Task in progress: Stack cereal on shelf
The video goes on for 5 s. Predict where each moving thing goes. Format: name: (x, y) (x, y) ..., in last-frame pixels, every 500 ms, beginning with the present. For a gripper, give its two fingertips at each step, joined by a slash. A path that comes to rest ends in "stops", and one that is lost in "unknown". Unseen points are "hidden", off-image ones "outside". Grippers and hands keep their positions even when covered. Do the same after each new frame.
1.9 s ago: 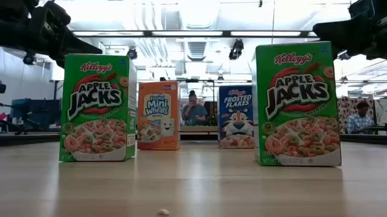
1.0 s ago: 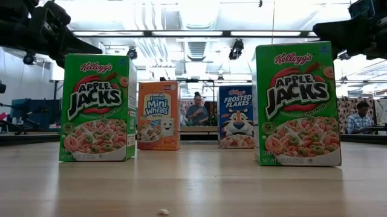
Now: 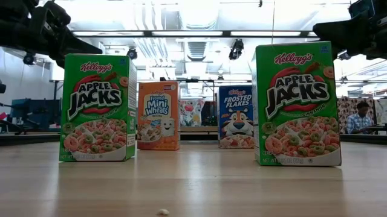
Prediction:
robot's left gripper: (100, 54)/(100, 54) (100, 54)/(100, 54) (100, 54)/(100, 54) (100, 54)/(100, 54) (103, 39)/(103, 39) outside outside outside outside outside outside
robot's right gripper: (311, 42)/(311, 42) (311, 42)/(311, 42) (311, 42)/(311, 42) (308, 26)/(308, 26) (289, 37)/(289, 37) (258, 18)/(258, 18) (231, 24)/(231, 24) (227, 32)/(227, 32) (224, 21)/(224, 21) (210, 44)/(210, 44) (231, 56)/(231, 56)

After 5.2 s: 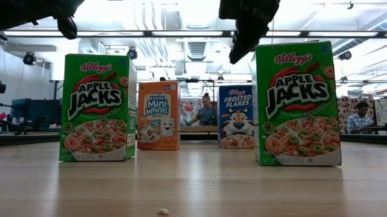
blue Frosted Flakes box: (236, 117) (236, 117) (226, 102) (214, 83) (203, 64) (202, 89) (202, 104) stops
robot's right gripper: (233, 62)/(232, 64) (235, 83)/(231, 88) (236, 93)/(232, 95) (234, 89)/(231, 91) (206, 44)/(206, 47) (204, 72)/(205, 73) (203, 89)/(204, 90) (197, 75)/(200, 77) (207, 53)/(207, 55) (214, 59)/(214, 60) (216, 83)/(216, 83)

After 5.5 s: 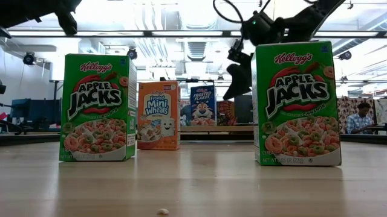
blue Frosted Flakes box: (203, 105) (201, 106) (200, 106) (196, 106) (193, 107) stops
robot's right gripper: (222, 99)/(222, 99) (213, 97)/(213, 97) (212, 104)/(212, 104) (205, 108)/(205, 108) (193, 108)/(193, 108) (189, 112)/(189, 112) (193, 112)/(193, 112) (185, 113)/(185, 113) (183, 113)/(183, 112) (185, 114)/(185, 114) (190, 88)/(190, 88)

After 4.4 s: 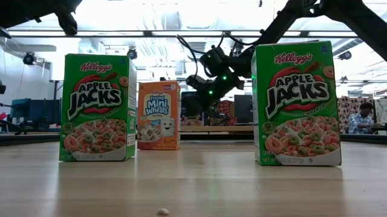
orange Mini Wheats box: (158, 115) (158, 115) (158, 115) (158, 115) (158, 115) (158, 115) (158, 115) (158, 115) (158, 115) (158, 115) (172, 115)
robot's left gripper: outside outside outside (122, 1)/(122, 1) outside (119, 51)/(119, 51) (86, 76)/(83, 72) (92, 84)/(81, 82) (89, 96)/(78, 96) (86, 95)/(82, 95) (129, 39)/(127, 35)
robot's right gripper: (185, 115)/(185, 115) (187, 96)/(187, 96) (214, 61)/(214, 61) (243, 34)/(243, 34) (258, 18)/(258, 18) (263, 12)/(263, 12) (262, 13)/(262, 13) (262, 14)/(262, 14) (262, 14)/(262, 14) (263, 13)/(263, 13) (271, 3)/(271, 3)

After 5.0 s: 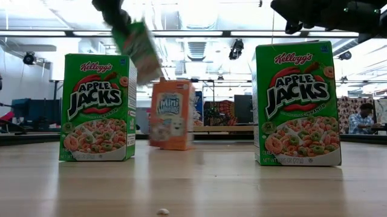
green Apple Jacks box: (138, 54) (191, 9) (208, 47) (210, 82) (203, 98) (189, 104) stops
robot's left gripper: (129, 39)/(127, 35) outside (195, 40)/(197, 39) (198, 72)/(200, 72) (202, 82)/(204, 82) (204, 79)/(207, 80) (198, 43)/(200, 41) (180, 26)/(180, 21) (159, 17)/(158, 9) (149, 13)/(148, 4) (150, 12)/(148, 4)
robot's right gripper: (271, 3)/(271, 3) (271, 2)/(271, 2) outside outside outside outside (267, 10)/(267, 10) (243, 23)/(243, 23) (212, 43)/(212, 43) (199, 59)/(199, 59) (193, 66)/(193, 68)

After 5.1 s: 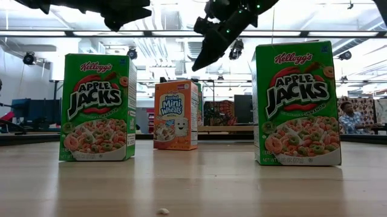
green Apple Jacks box: (189, 104) (189, 104) (189, 104) (190, 104) (192, 103) (211, 99) (226, 102) (228, 107) stops
robot's right gripper: (192, 69)/(192, 71) (187, 80)/(187, 83) (187, 90)/(187, 92) (188, 86)/(188, 88) (190, 85)/(190, 87) (211, 76)/(211, 78) (224, 87)/(224, 88) (226, 92)/(226, 93) stops

